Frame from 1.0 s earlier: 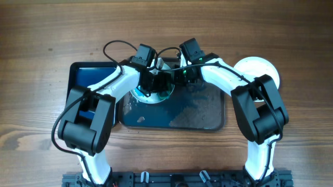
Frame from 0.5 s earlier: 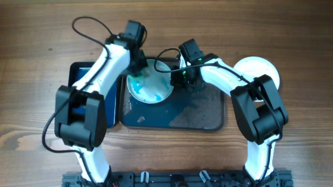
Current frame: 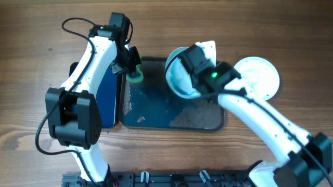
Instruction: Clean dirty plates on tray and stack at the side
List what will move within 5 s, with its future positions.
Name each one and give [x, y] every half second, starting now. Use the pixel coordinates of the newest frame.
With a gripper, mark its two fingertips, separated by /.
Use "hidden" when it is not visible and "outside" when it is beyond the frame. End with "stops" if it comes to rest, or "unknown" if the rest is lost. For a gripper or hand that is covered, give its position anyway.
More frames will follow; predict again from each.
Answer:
white plate with blue smears: [186, 73] [191, 59] [240, 60] [255, 71] [255, 78] stops
green sponge: [135, 74] [133, 73] [133, 72] [117, 79] [94, 98] [94, 104] [93, 101] stops
robot's left gripper: [134, 71]/[134, 71] [133, 70]/[133, 70] [133, 69]/[133, 69] [133, 69]/[133, 69] [93, 93]/[93, 93] [81, 99]/[105, 87] [80, 95]/[107, 83] [80, 95]/[107, 83] [80, 95]/[107, 83] [71, 77]/[99, 66] [65, 102]/[91, 93]
robot's right gripper: [210, 70]/[211, 70] [215, 59]/[215, 59] [257, 65]/[258, 65] [272, 91]/[275, 94] [233, 57]/[242, 60] [233, 57]/[243, 60] [255, 59]/[287, 60] [239, 90]/[268, 85] [235, 97]/[262, 93] stops

